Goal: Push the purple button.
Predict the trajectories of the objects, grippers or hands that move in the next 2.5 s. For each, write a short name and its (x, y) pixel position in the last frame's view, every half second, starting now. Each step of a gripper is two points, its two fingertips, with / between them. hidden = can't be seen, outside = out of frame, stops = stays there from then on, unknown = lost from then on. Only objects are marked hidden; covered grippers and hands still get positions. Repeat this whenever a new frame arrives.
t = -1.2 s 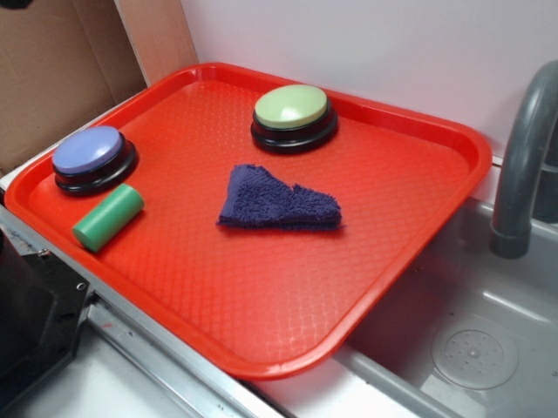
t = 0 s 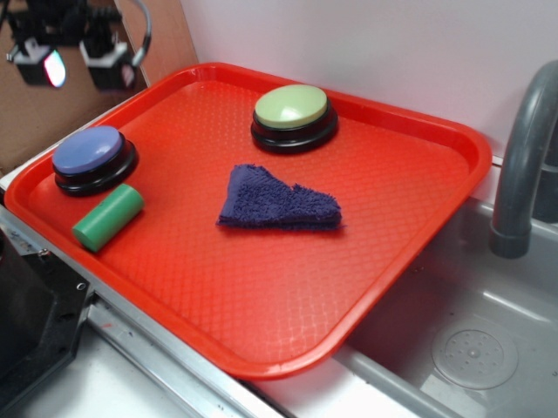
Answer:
purple button with black base: (95, 161) (89, 171) (83, 181) (80, 185) stops
robot's right gripper: (64, 88)/(122, 92) (70, 135)/(122, 140) (76, 157)/(127, 163) (41, 114)/(97, 119) (28, 103)/(87, 109) (20, 97)/(79, 105)

